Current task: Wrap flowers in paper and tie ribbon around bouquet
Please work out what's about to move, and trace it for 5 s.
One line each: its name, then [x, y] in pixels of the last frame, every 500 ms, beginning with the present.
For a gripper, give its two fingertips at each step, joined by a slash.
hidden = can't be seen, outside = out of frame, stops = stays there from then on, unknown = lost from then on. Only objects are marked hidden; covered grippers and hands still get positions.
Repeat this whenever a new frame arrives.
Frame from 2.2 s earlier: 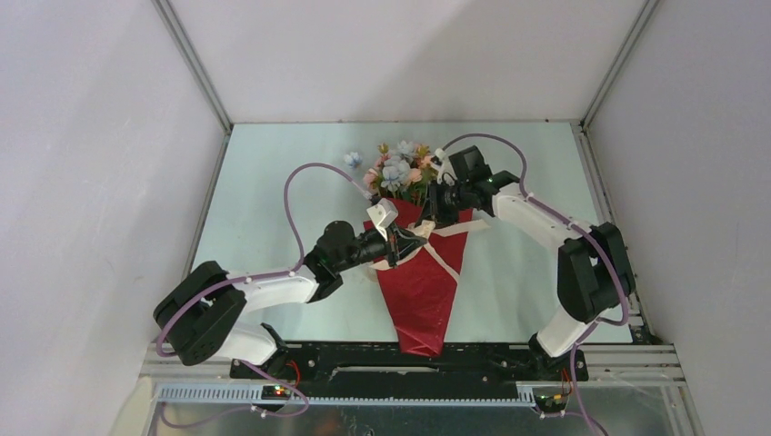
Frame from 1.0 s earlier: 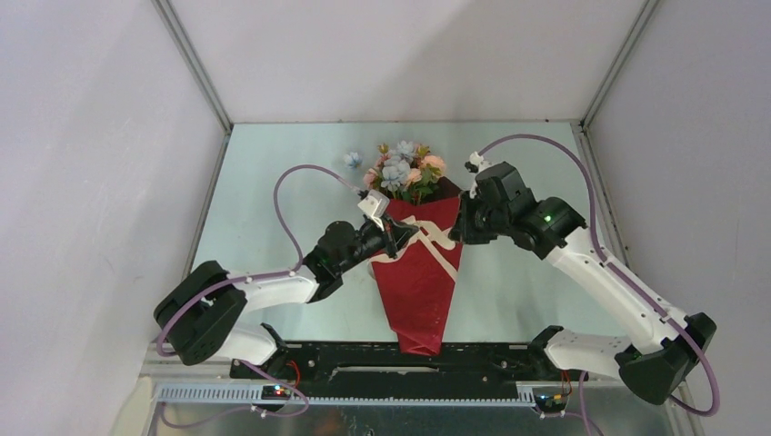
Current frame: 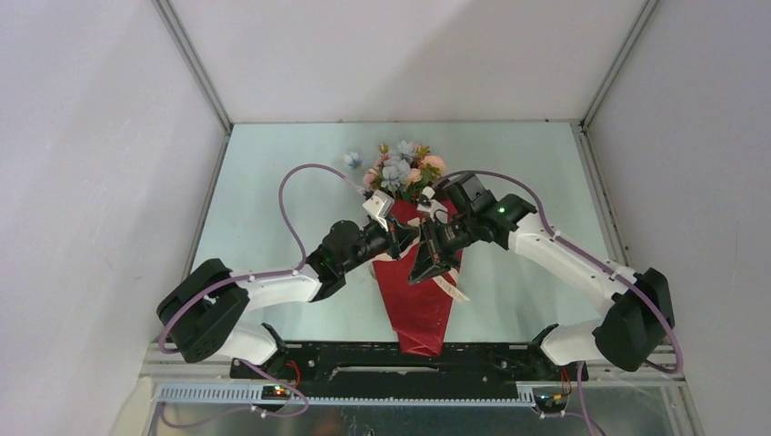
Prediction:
robot's left gripper: [420, 228]/[420, 228] [420, 228]/[420, 228] [420, 228]/[420, 228] [420, 227]/[420, 227] [420, 230]/[420, 230] [418, 236]/[418, 236] [415, 240]/[415, 240] [413, 247]/[413, 247] [414, 266]/[414, 266] [415, 274]/[415, 274] [415, 276]/[415, 276]
robot's right gripper: [409, 280]/[409, 280] [440, 280]/[451, 276] [441, 286]/[456, 278] [443, 275]/[443, 275] [407, 269]/[407, 269] [415, 260]/[415, 259] [435, 282]/[439, 259] [434, 301]/[440, 264] [436, 256]/[467, 236] [439, 249]/[466, 253] [440, 256]/[460, 258]

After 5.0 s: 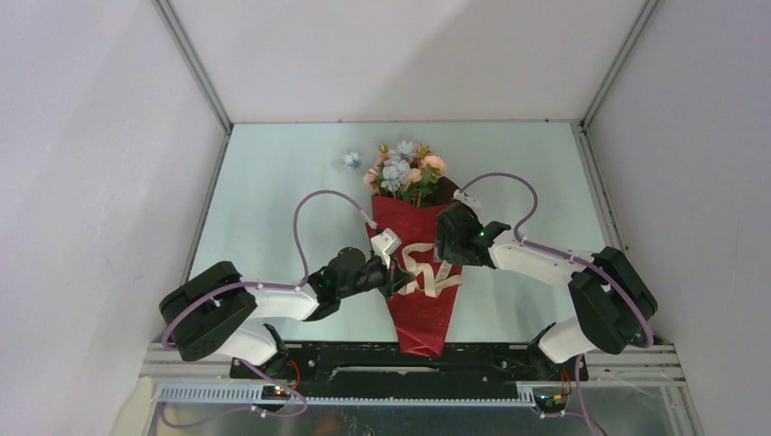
cream ribbon: [426, 271] [430, 266] [435, 262] [443, 260] [440, 262] [438, 263] [441, 255] [437, 251] [426, 255] [424, 260] [439, 266]
robot's left gripper: [415, 276]/[415, 276] [414, 275]/[414, 275] [413, 273]/[413, 273] [397, 267]/[420, 282] [406, 237]/[434, 247] [415, 254]/[423, 258] [407, 246]/[407, 246] [368, 245]/[368, 245] [338, 249]/[338, 249] [320, 255]/[320, 255] [348, 258]/[352, 257]
robot's right gripper: [439, 255]/[460, 257] [456, 253]/[456, 253] [500, 232]/[500, 232] [512, 242]/[512, 242] [507, 236]/[507, 236] [508, 235]/[508, 235] [524, 223]/[524, 223] [602, 216]/[602, 216] [631, 225]/[631, 225] [621, 242]/[621, 242] [581, 224]/[609, 232]

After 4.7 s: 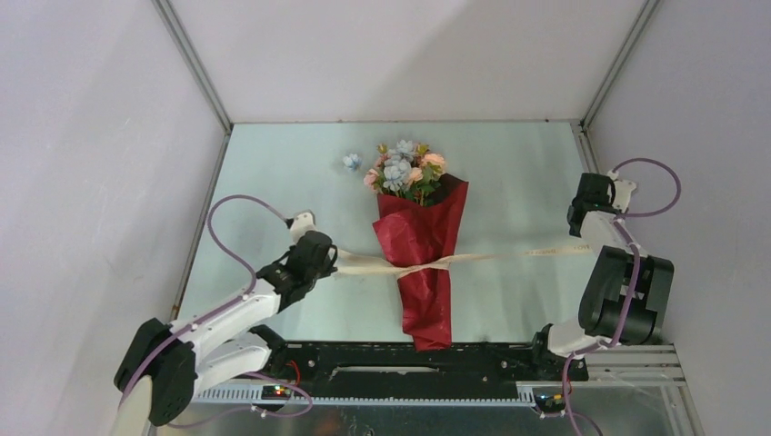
cream ribbon: [424, 261] [440, 266] [434, 266] [433, 266] [431, 267] [429, 267] [422, 268] [416, 267] [418, 256] [417, 249] [437, 240]
robot's left gripper: [326, 258]/[326, 258] [347, 254]/[361, 253] [348, 162]/[380, 181] [374, 223]/[373, 252] [382, 249]/[382, 276] [380, 266]/[379, 290] [376, 274]/[376, 291] [379, 282]/[379, 282] [419, 253]/[419, 253] [425, 226]/[425, 226] [404, 238]/[404, 238]
robot's right gripper: [612, 242]/[612, 242] [571, 193]/[609, 202] [473, 148]/[499, 112] [469, 245]/[465, 213] [475, 273]/[470, 244] [480, 267]/[476, 244] [477, 250]/[477, 250] [479, 232]/[479, 232] [446, 208]/[446, 208] [444, 180]/[444, 180] [488, 189]/[488, 189]

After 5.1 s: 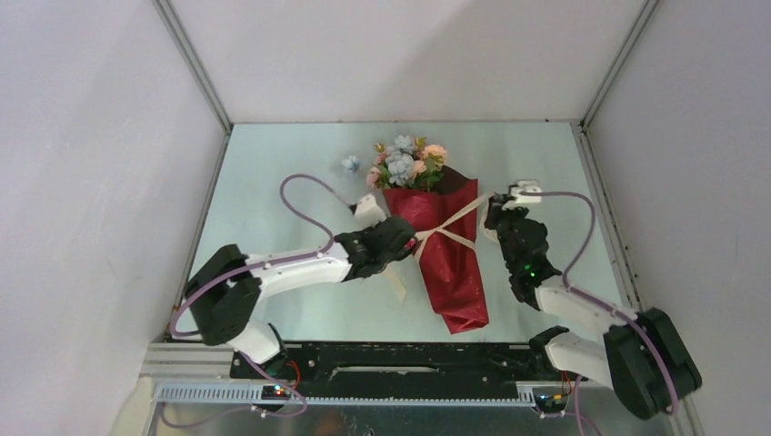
flower bouquet in red paper: [431, 225] [418, 216] [417, 215] [416, 214] stops
cream ribbon: [440, 238] [424, 252] [423, 253] [422, 254] [418, 255] [417, 255] [420, 255] stops
robot's left gripper: [396, 242]/[396, 242] [337, 261]/[337, 261] [326, 257]/[326, 257] [325, 257]/[325, 257] [312, 260]/[339, 243] [354, 226]/[381, 234] [380, 240]/[401, 253] [391, 252]/[409, 265] [390, 281]/[399, 286] [378, 283]/[378, 283] [394, 230]/[394, 230]
robot's right gripper: [492, 192]/[492, 192] [514, 227]/[514, 227] [520, 245]/[520, 245] [520, 242]/[520, 242] [501, 241]/[528, 256] [481, 217]/[511, 200] [479, 208]/[493, 178] [477, 205]/[483, 172] [482, 231]/[481, 197] [493, 230]/[495, 199] [518, 160]/[553, 150]

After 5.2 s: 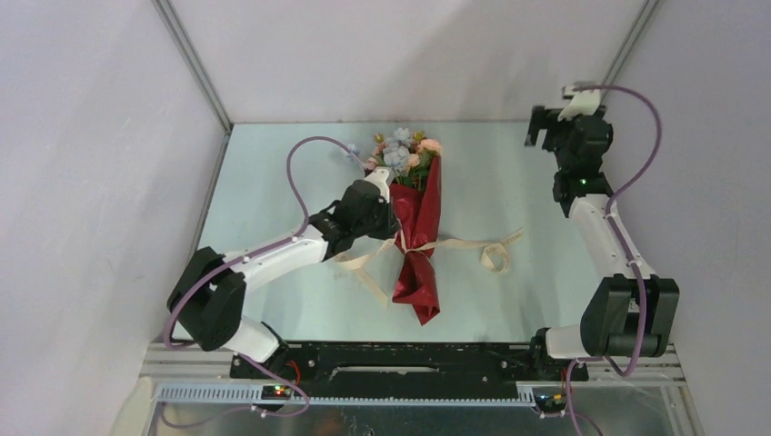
cream ribbon: [425, 255] [425, 255] [419, 257] [409, 251] [398, 246] [387, 240] [386, 244] [384, 249] [383, 253] [379, 251] [376, 251]
robot's left gripper: [399, 225]/[399, 225] [406, 233]/[406, 233] [392, 248]/[392, 248] [390, 246]/[390, 246] [400, 243]/[400, 243] [395, 251]/[395, 251] [393, 244]/[393, 244] [395, 242]/[395, 242] [397, 226]/[397, 226] [403, 234]/[403, 234] [404, 235]/[404, 235]
robot's right gripper: [534, 122]/[573, 121] [517, 181]/[549, 196] [493, 263]/[516, 271] [512, 266]/[512, 266] [462, 172]/[462, 172] [369, 168]/[369, 168] [365, 196]/[377, 190] [409, 219]/[417, 207] [409, 233]/[410, 216] [402, 237]/[401, 221] [401, 240]/[401, 236]

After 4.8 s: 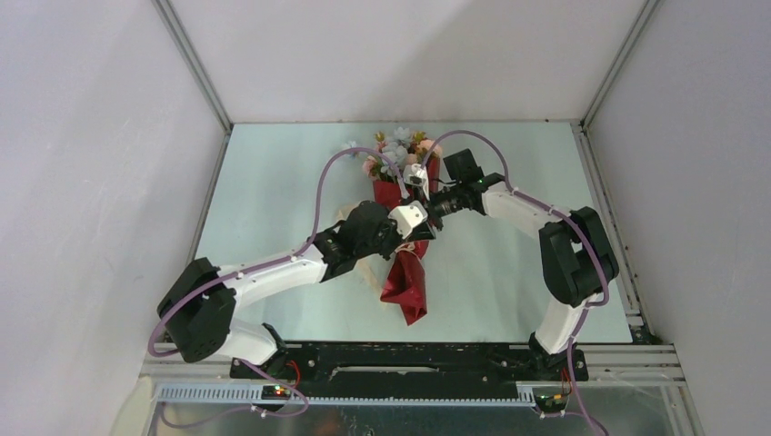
cream ribbon: [377, 251] [376, 252] [374, 252] [374, 251] [376, 251] [380, 253] [399, 257] [408, 260] [415, 262] stops
robot's left gripper: [404, 235]/[404, 235] [396, 232]/[401, 238] [323, 214]/[354, 211] [339, 217]/[345, 215] [326, 238]/[326, 238] [379, 261]/[379, 261] [458, 261]/[458, 262] [431, 255]/[458, 281] [368, 231]/[394, 242] [390, 237]/[399, 241] [400, 239]/[402, 240]
robot's right gripper: [402, 240]/[401, 228] [402, 240]/[402, 240] [408, 244]/[408, 244] [408, 244]/[408, 244] [408, 230]/[408, 230] [407, 226]/[407, 226] [405, 227]/[405, 227] [404, 230]/[404, 230] stops

